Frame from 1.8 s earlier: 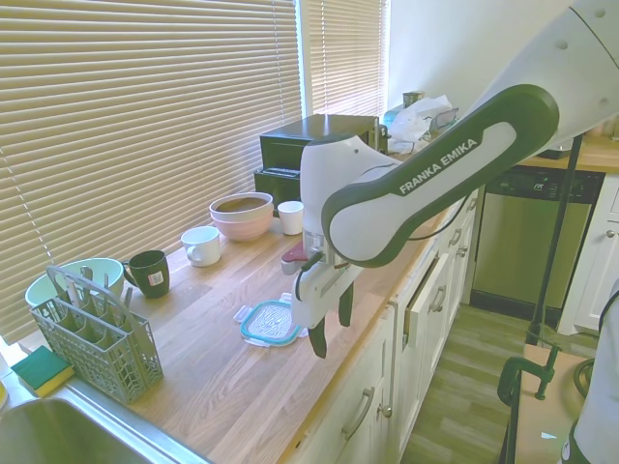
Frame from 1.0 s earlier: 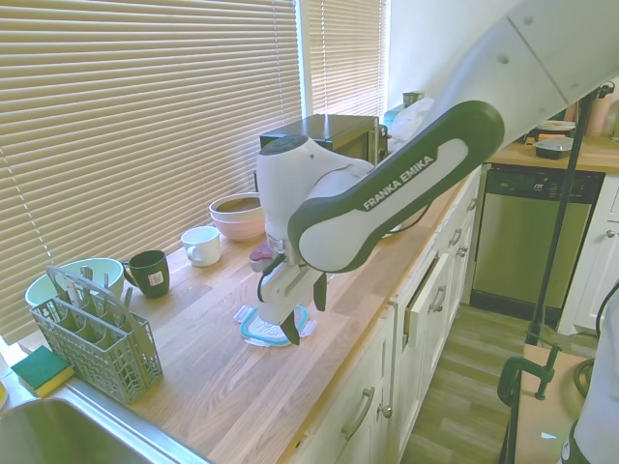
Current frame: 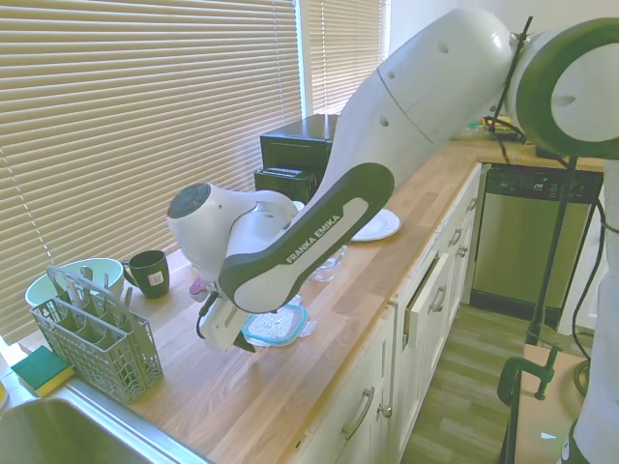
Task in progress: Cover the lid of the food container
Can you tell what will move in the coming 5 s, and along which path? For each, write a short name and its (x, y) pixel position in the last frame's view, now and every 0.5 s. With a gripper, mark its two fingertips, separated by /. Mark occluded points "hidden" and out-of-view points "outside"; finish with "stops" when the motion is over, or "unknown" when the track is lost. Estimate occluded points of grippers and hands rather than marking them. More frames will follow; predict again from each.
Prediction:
clear lid with teal rim: (274, 323) (275, 323) (276, 322) (279, 318) (284, 313) (286, 310) (284, 305) (286, 296) (300, 279) (318, 261) (313, 248)
robot gripper: (254, 352)/(276, 312) (260, 349)/(280, 310) (264, 348)/(284, 309) (269, 345)/(287, 306) (275, 338)/(289, 303) (279, 330)/(285, 318) (267, 319)/(271, 313) (279, 290)/(282, 286) (300, 258)/(304, 255) (320, 240)/(324, 236) (315, 227)/(318, 223)

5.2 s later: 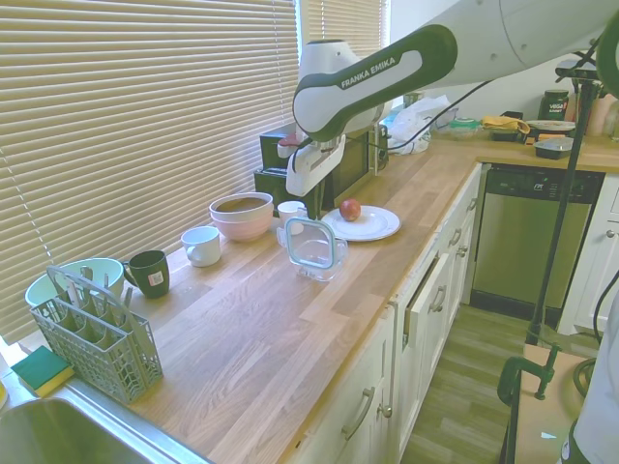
clear lid with teal rim: (310, 243) (316, 240) (329, 237) (328, 237) (327, 237) (323, 238) (318, 241) (318, 243) (321, 244) stops
robot gripper: (312, 221)/(316, 218) (321, 216)/(325, 213) (335, 212)/(339, 209) (337, 212)/(341, 210) (339, 216)/(343, 213) (339, 221)/(343, 218) (333, 227)/(337, 224) (335, 233)/(338, 230) (338, 235)/(342, 232) (339, 234)/(346, 229) (333, 231)/(344, 223)

